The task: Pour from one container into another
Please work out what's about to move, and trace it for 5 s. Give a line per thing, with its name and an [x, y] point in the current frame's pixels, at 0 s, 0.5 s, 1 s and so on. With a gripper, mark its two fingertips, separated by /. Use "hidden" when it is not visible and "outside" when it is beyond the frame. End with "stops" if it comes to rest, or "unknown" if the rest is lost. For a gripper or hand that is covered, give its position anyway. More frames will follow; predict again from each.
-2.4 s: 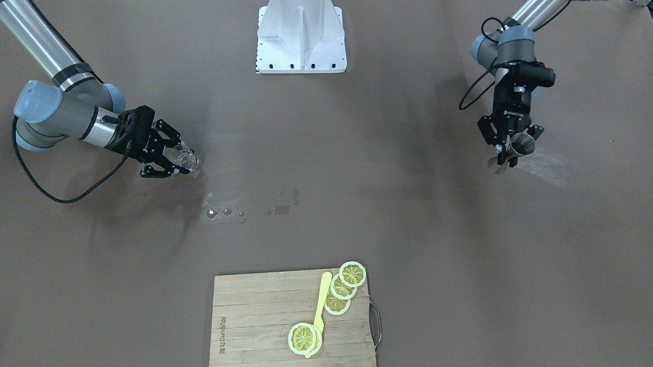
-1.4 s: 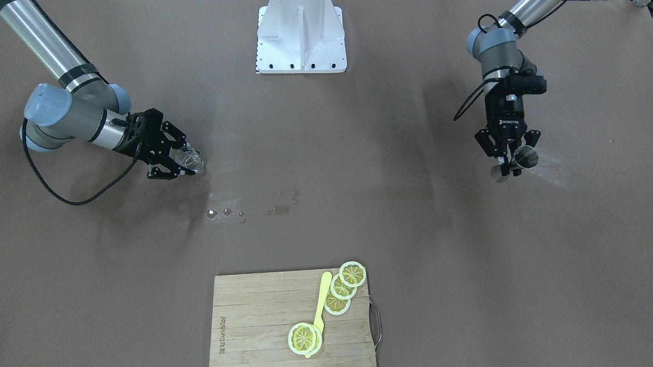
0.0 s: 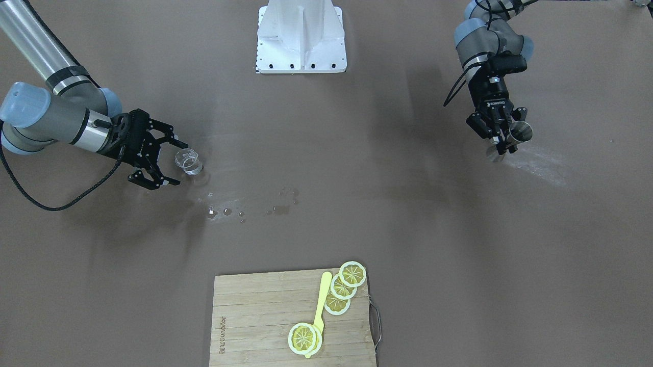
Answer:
steel double-cone jigger: [509, 141] [510, 135] [510, 132] [509, 131] [505, 133] [499, 137] [495, 138] [492, 139] stops
robot's left gripper: [513, 153]/[505, 154] [514, 144]/[505, 146] [516, 144]/[508, 145] [515, 142]/[507, 143] [511, 143]/[503, 145] [503, 147]/[495, 149] [501, 150]/[494, 152] [497, 149]/[490, 151] [495, 149]/[488, 150] [493, 148]/[486, 150] [496, 145]/[478, 148]
robot's right gripper: [190, 148]/[184, 181] [193, 142]/[188, 175] [177, 146]/[168, 182] [110, 192]/[82, 229] [33, 226]/outside outside outside outside outside outside outside

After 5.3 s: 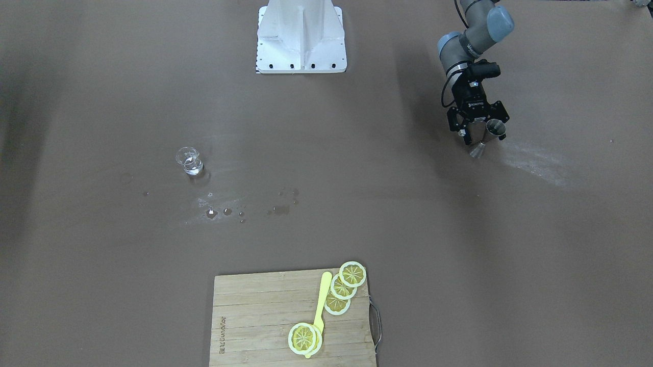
robot's left gripper: [501, 141]/[472, 145] [514, 130]/[480, 133] [519, 114]/[484, 116] [485, 103]/[446, 106] [469, 98]/[427, 104] [449, 108]/[406, 107] [467, 139]/[422, 129] [511, 183]/[467, 166] [599, 208]/[555, 199] outside/[629, 193] outside/[652, 155]

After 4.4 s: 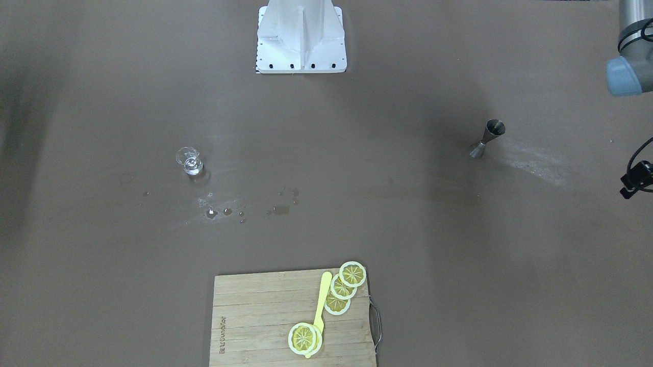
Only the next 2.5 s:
robot's left gripper: outside/[624, 196] outside/[652, 159] outside outside outside/[652, 101] outside/[651, 98]

